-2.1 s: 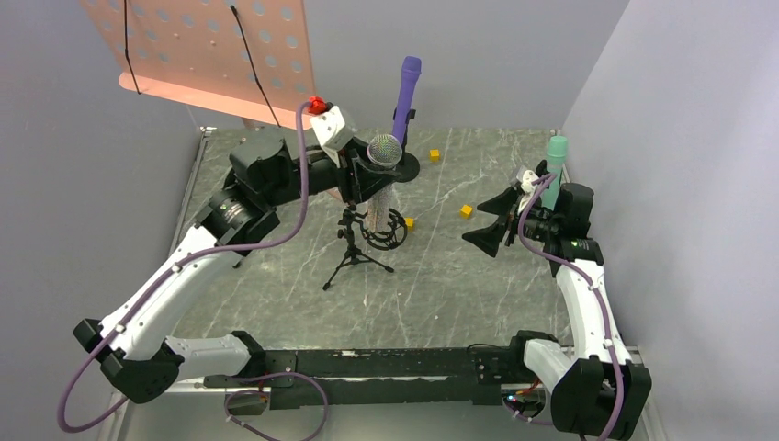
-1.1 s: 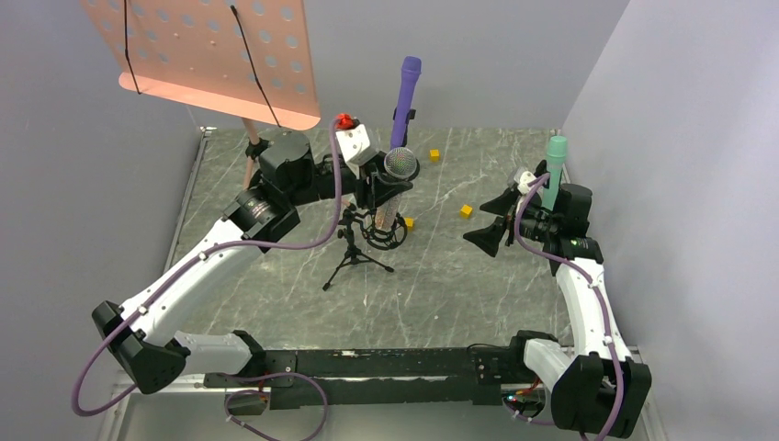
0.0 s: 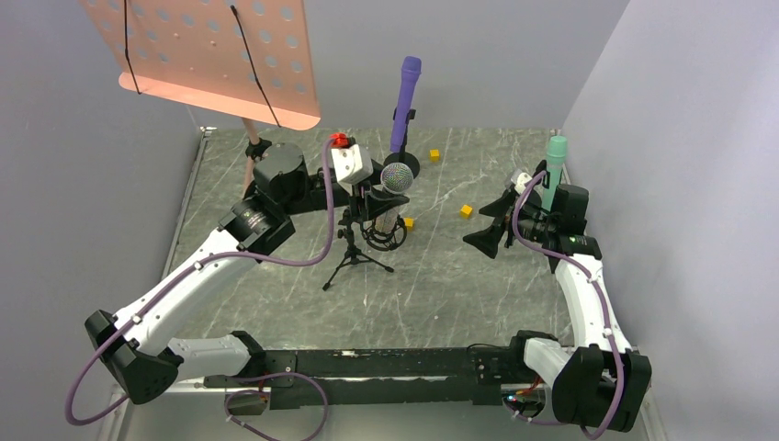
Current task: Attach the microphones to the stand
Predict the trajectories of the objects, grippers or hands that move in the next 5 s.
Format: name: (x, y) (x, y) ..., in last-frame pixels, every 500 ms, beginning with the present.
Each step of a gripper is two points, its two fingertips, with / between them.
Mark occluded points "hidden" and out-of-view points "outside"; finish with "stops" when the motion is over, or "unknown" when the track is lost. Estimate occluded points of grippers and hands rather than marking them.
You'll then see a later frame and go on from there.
glittery microphone with silver mesh head: (391, 201) (390, 199) (382, 195) (377, 195) (379, 192) (386, 192) (388, 200) (375, 230) stops
robot's left gripper: (403, 180)/(408, 198) (400, 177)/(406, 194) (387, 170)/(396, 186) (380, 170)/(389, 185) (381, 166)/(391, 179) (396, 165)/(404, 179) (399, 180)/(406, 195) (386, 214)/(393, 228) (379, 213)/(388, 227) (358, 200)/(382, 230) (308, 209)/(340, 233)

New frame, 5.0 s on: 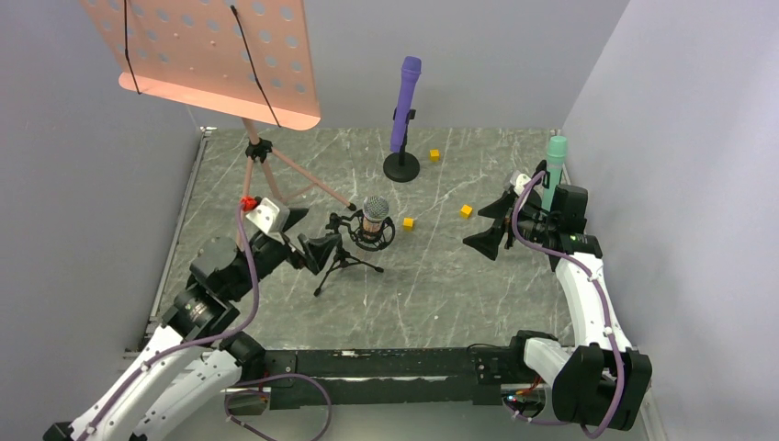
glittery microphone with silver mesh head: (371, 227) (371, 227) (371, 227) (371, 227) (371, 227) (376, 222) (388, 191) (427, 161) (456, 153) (470, 156) (477, 162)
black tripod stand with shock mount: (355, 245) (355, 245) (355, 245) (355, 245) (355, 245) (359, 241) (372, 215) (409, 187) (436, 180) (449, 183) (456, 187)
robot's left gripper: (308, 209)/(339, 233) (306, 228)/(334, 246) (328, 224)/(347, 245) (336, 220)/(346, 232) (339, 225)/(345, 232) (346, 228)/(346, 228) (361, 192)/(361, 193) (398, 167)/(398, 167) (430, 158)/(430, 158) (441, 163)/(441, 164) (448, 169)/(449, 169)

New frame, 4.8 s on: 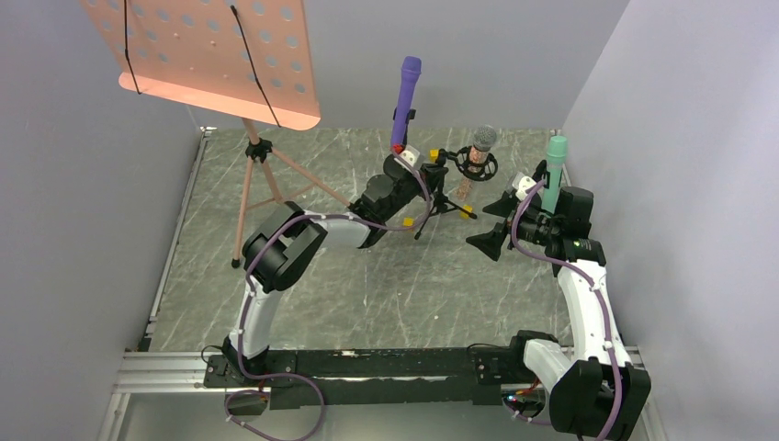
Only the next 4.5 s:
glittery microphone with silver mesh head: (476, 160) (478, 166) (484, 173) stops
robot's left gripper: (447, 168)/(447, 168) (447, 173)/(449, 174) (444, 178)/(453, 185) (425, 184)/(444, 200) (376, 198)/(401, 220) (275, 211)/(307, 221) (274, 222)/(306, 235) stops
robot's right gripper: (467, 238)/(483, 209) (467, 238)/(483, 209) (467, 238)/(483, 209) (467, 238)/(483, 209) (490, 230)/(512, 205) (516, 214)/(549, 212) (539, 217)/(571, 233) (533, 214)/(565, 227) stops

